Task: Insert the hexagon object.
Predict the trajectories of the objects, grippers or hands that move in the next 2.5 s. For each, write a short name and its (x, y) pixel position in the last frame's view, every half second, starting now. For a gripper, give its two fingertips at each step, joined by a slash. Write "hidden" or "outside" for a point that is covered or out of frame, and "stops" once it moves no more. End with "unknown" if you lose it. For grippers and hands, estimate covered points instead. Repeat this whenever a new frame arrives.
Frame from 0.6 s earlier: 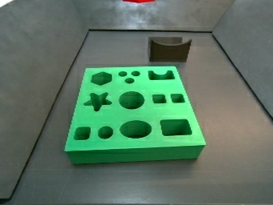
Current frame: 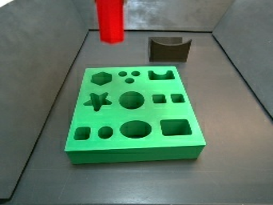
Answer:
red hexagonal peg: (110, 15) (107, 41) (99, 56) (96, 58) (98, 56) (97, 59)
robot gripper: (96, 9)/(124, 9) (94, 36)/(121, 35) (85, 52)/(110, 52) (82, 54)/(108, 54) (85, 54)/(110, 52) (83, 58)/(109, 56)

